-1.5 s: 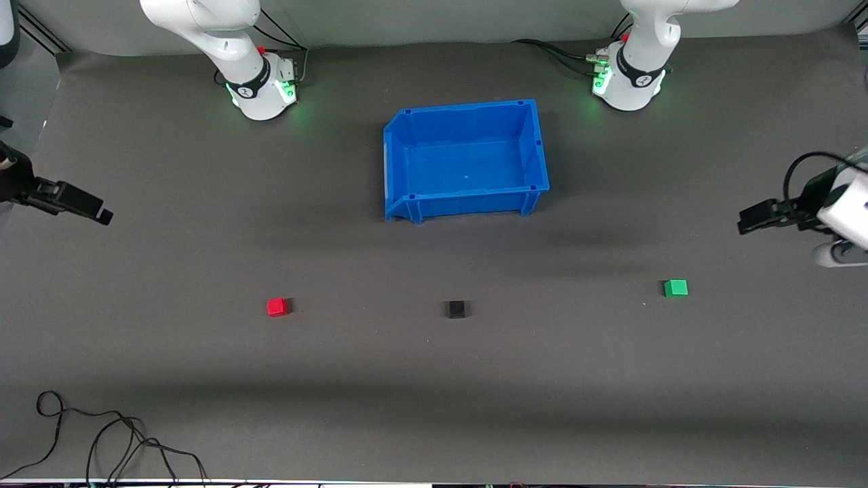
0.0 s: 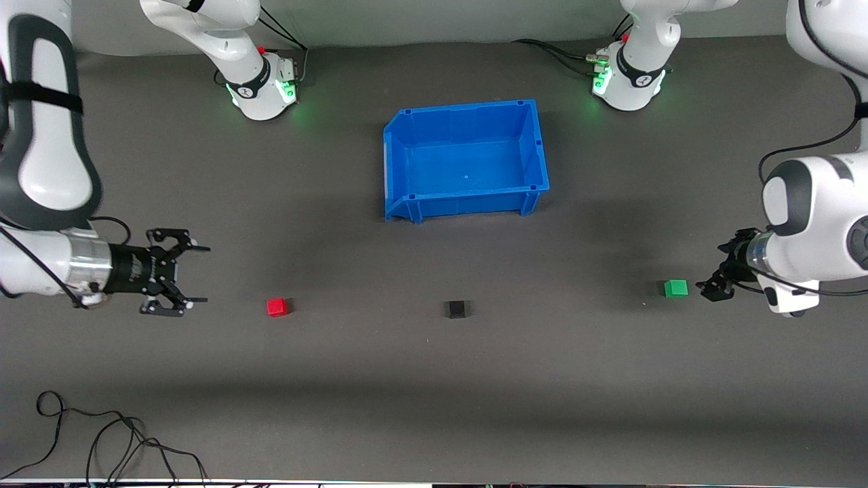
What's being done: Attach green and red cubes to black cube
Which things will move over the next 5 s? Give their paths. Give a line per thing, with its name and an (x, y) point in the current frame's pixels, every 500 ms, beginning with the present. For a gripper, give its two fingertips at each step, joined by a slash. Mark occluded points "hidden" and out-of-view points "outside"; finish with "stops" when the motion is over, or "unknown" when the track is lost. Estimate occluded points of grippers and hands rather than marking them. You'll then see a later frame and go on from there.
red cube: (277, 308) (277, 308) (277, 308) (277, 308) (277, 308) (277, 309) (276, 312) (283, 320) (320, 327) (375, 325) (414, 318)
green cube: (675, 289) (675, 289) (675, 289) (674, 289) (676, 289) (677, 290) (662, 297) (618, 310) (559, 313) (502, 305) (489, 302)
robot's left gripper: (701, 285)/(720, 251) (694, 301)/(692, 264) (693, 300)/(684, 264) (674, 305)/(667, 273) (678, 305)/(672, 274) (677, 299)/(674, 282) (683, 300)/(680, 285) (620, 324)/(615, 308) (561, 323)/(557, 307) (503, 313)/(501, 298) (488, 308)/(487, 293)
robot's right gripper: (207, 252)/(203, 297) (235, 269)/(233, 310) (255, 282)/(255, 319) (264, 290)/(264, 325) (269, 291)/(269, 325) (275, 296)/(275, 320) (275, 305)/(275, 319) (275, 316)/(275, 332) (318, 319)/(318, 336) (376, 320)/(377, 336) (414, 314)/(414, 330)

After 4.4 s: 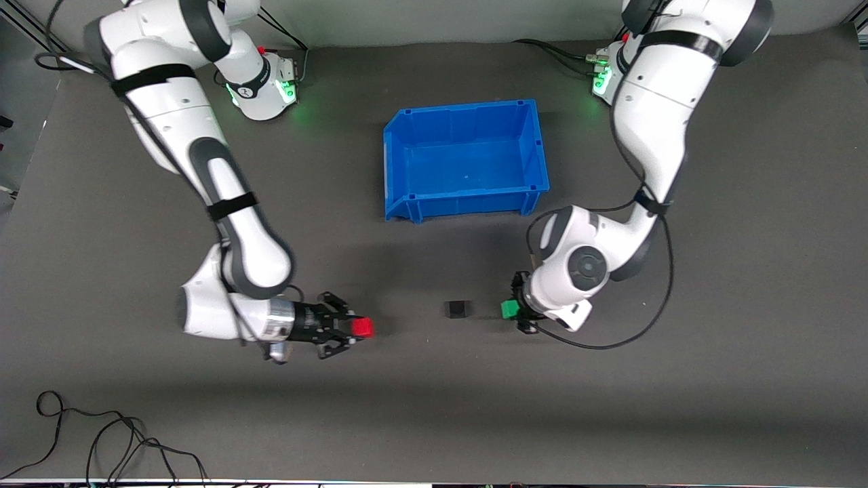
red cube: (362, 327) (407, 320) (429, 315) (440, 313) stops
green cube: (510, 309) (491, 302) (486, 305) (483, 310) (475, 306) (475, 308) (475, 311) stops
robot's left gripper: (512, 317)/(509, 302) (488, 305)/(487, 291) (491, 312)/(489, 297) (486, 320)/(483, 305) (477, 316)/(475, 301) (477, 316)/(475, 302) (478, 322)/(474, 298) (478, 329)/(473, 293) (504, 341)/(497, 303) (571, 322)/(576, 278) (655, 297)/(691, 269)
robot's right gripper: (361, 321)/(362, 338) (407, 316)/(408, 331) (428, 309)/(429, 324) (439, 308)/(439, 323) (442, 306)/(442, 321) (442, 307)/(443, 323) (445, 308)/(445, 324) (444, 304)/(444, 328) (445, 303)/(444, 340) (394, 308)/(396, 350) (292, 284)/(304, 326)

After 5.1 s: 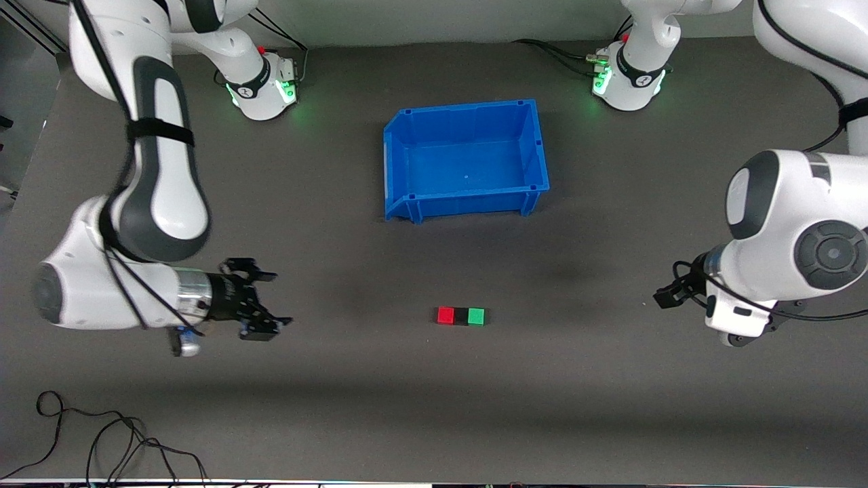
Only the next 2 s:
robot's left gripper: (661, 294)/(701, 268) (707, 254)/(756, 241) (723, 178)/(778, 171) (739, 175)/(798, 169) (740, 192)/(800, 189)
robot's right gripper: (277, 280)/(290, 321) (181, 246)/(203, 282) (94, 217)/(127, 241) (45, 212)/(88, 219) (52, 216)/(103, 213)

